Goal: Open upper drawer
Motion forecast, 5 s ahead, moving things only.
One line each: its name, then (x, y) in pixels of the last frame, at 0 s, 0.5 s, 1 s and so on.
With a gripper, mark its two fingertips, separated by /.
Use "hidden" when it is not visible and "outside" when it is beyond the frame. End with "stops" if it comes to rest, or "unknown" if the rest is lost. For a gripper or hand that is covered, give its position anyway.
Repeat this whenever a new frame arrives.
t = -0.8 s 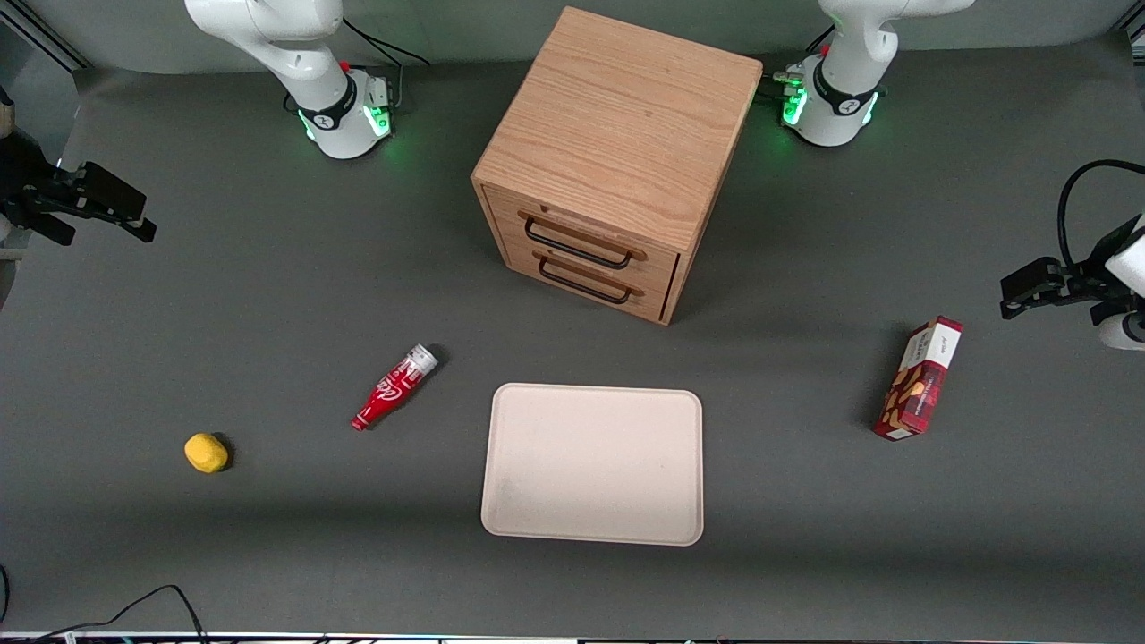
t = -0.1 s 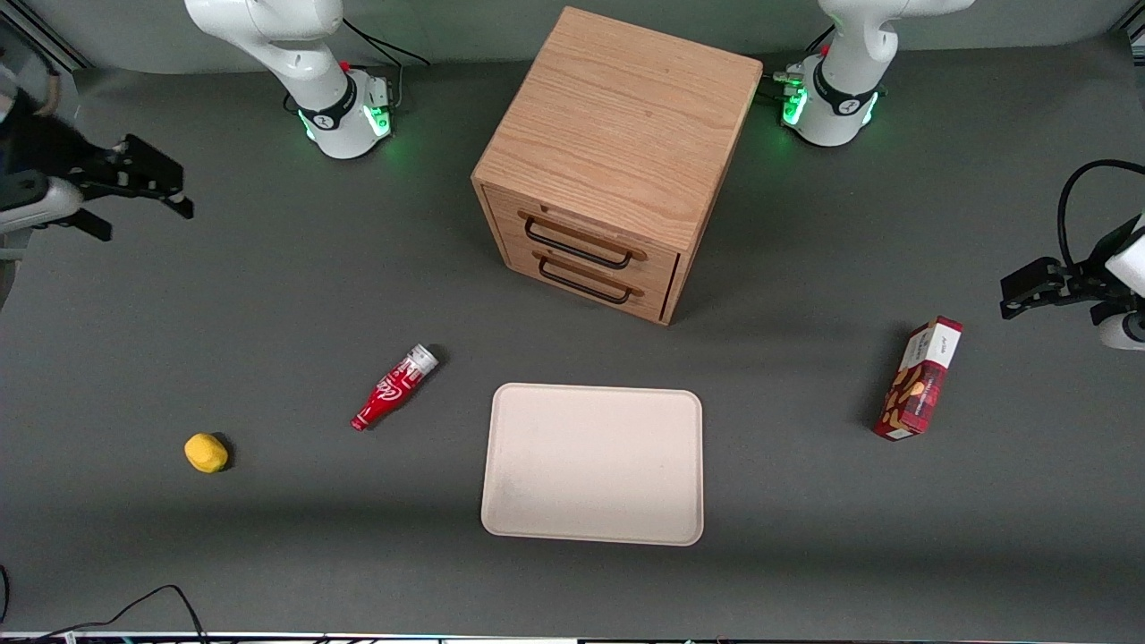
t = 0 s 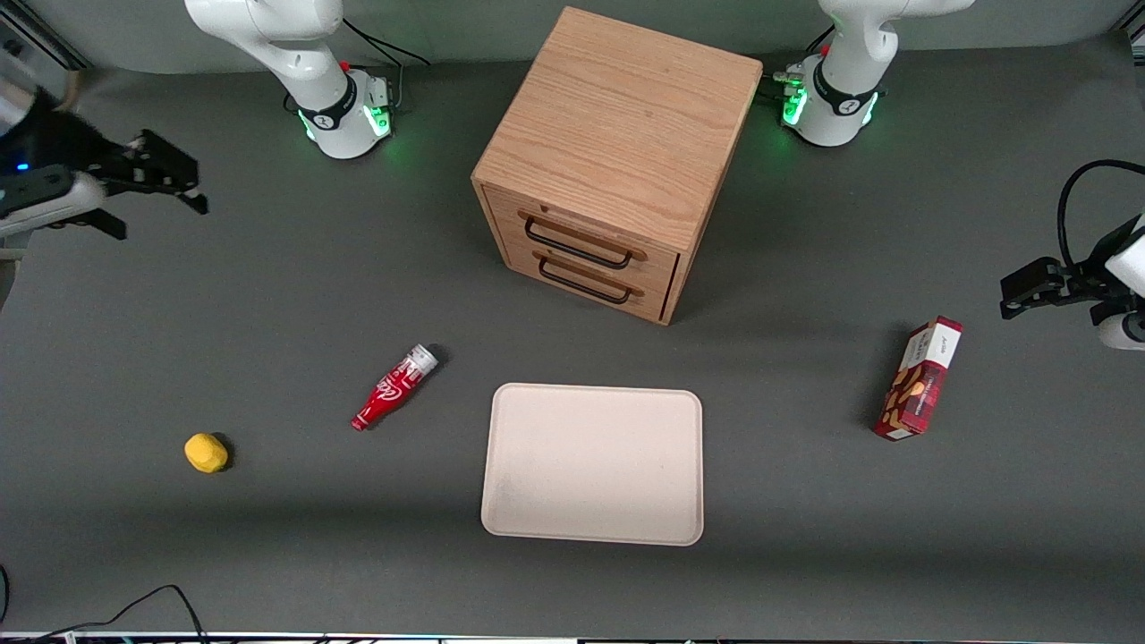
gripper: (131, 232)/(206, 208) (282, 231)/(347, 190) (413, 262)/(464, 214) (493, 277)/(533, 229) (532, 277)/(567, 229) (546, 287)/(580, 239) (548, 292)/(581, 244) (547, 298)/(580, 250) (529, 296)/(563, 248) (526, 297)/(556, 245) (539, 293)/(567, 240)

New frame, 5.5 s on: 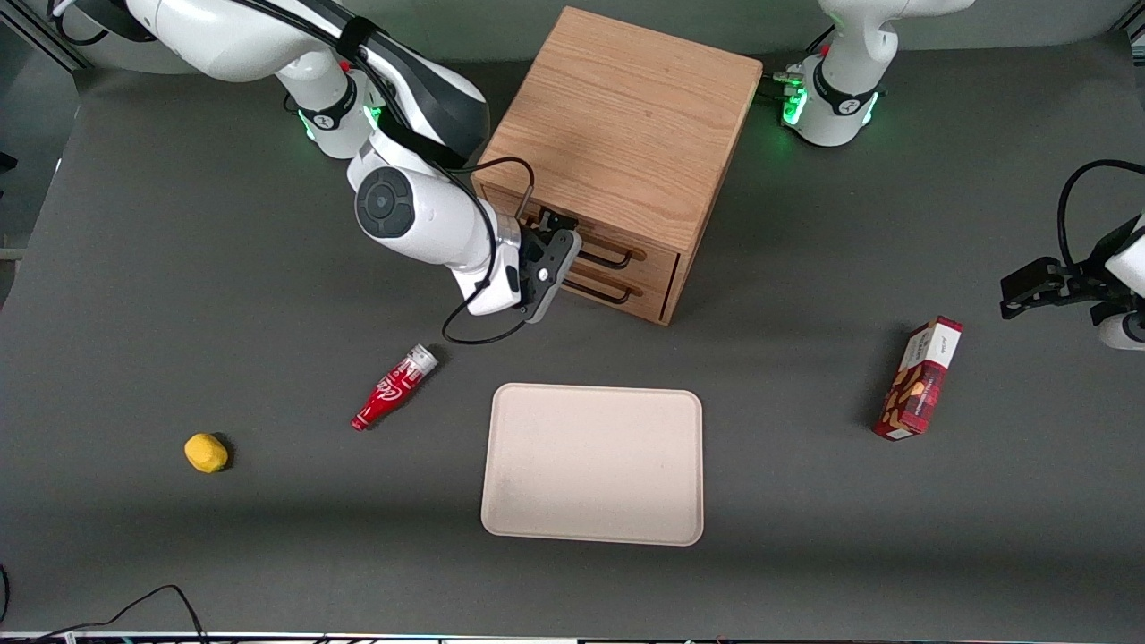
wooden upper drawer with black handle: (608, 177) (605, 184) (601, 195) (586, 227) (577, 246) (567, 264) (559, 279) (551, 292) stops
gripper: (551, 296)/(578, 246) (554, 298)/(581, 249) (538, 319)/(565, 270) (518, 352)/(546, 303) (503, 373)/(531, 323) (488, 392)/(517, 342) (471, 409)/(501, 359) (460, 424)/(490, 374) (457, 426)/(488, 376) (463, 399)/(498, 352) (418, 365)/(463, 321)

